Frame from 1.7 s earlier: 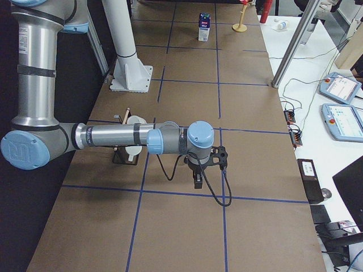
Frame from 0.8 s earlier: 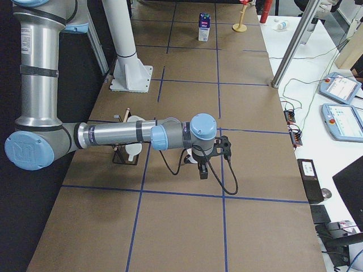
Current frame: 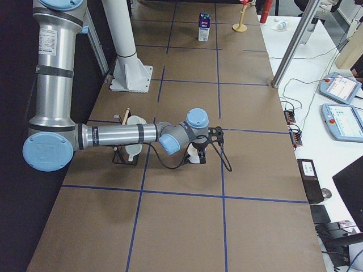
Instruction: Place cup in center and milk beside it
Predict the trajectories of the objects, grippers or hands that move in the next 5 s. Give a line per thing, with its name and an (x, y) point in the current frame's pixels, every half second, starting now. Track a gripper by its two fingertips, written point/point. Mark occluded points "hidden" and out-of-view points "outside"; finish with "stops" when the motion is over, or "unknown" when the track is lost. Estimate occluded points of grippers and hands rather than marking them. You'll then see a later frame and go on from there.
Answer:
white cup with black handle: (195, 154) (195, 153) (196, 151) (199, 145) (212, 118) (212, 101) (211, 84) stops
robot's right gripper: (200, 145)/(203, 161) (197, 149)/(200, 164) (197, 155)/(198, 164) (201, 152)/(201, 153) (215, 123)/(215, 123) (211, 97)/(211, 97) (210, 86)/(210, 86) (210, 85)/(210, 86) (209, 84)/(208, 84) (211, 82)/(209, 87) (216, 71)/(213, 81)

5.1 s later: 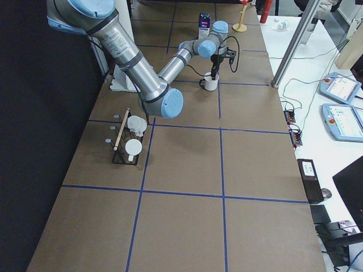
blue and white milk carton: (204, 27) (204, 27) (204, 27) (204, 27) (204, 27) (204, 27) (204, 27) (204, 28) (207, 33) (210, 40) (210, 50)
robot's left gripper: outside outside outside outside (211, 3)/(209, 6) (208, 11)/(207, 15) (206, 15)/(205, 20) (206, 19)/(204, 23) (210, 21)/(209, 23) (213, 32)/(212, 35) (210, 52)/(210, 55)
robot's right gripper: (217, 71)/(214, 80) (226, 84)/(225, 96) (212, 125)/(215, 141) (180, 164)/(183, 183) (176, 167)/(178, 186) stops

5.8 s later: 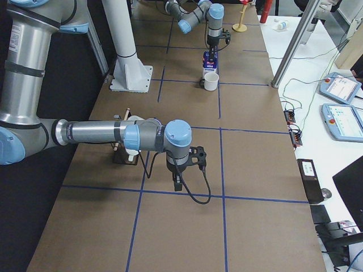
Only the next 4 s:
robot's left gripper: (211, 59)/(211, 63) (214, 51)/(214, 59) (217, 31)/(216, 38) (221, 10)/(217, 16) outside/(208, 1) outside outside stops

